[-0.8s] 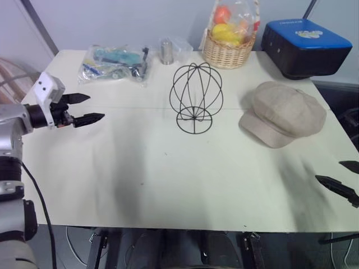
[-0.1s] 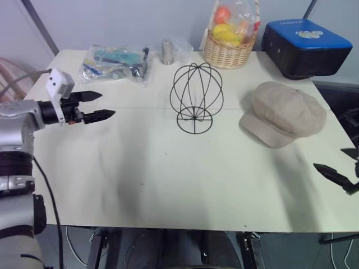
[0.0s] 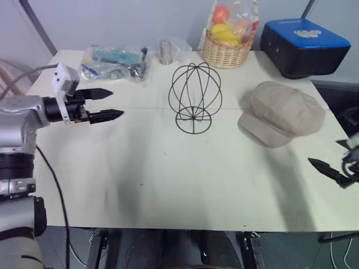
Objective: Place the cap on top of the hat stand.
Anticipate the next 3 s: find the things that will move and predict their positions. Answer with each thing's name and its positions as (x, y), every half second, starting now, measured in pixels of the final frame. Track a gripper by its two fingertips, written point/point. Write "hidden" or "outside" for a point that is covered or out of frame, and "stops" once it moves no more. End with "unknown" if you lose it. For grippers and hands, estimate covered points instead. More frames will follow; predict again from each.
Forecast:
beige cap: (282, 113) (282, 113) (282, 113) (285, 102) (260, 71) (214, 84) (179, 95)
left gripper: (113, 93)/(124, 112) (151, 114)/(154, 139) (168, 120)/(168, 148) (165, 109)/(170, 135) (155, 94)/(165, 118) (151, 94)/(161, 118) (149, 94)/(159, 118)
right gripper: (308, 159)/(335, 141) (272, 147)/(285, 131) (261, 136)/(264, 127) (268, 118)/(270, 113) (253, 87)/(255, 84) (217, 105)/(217, 102) (190, 134)/(188, 116)

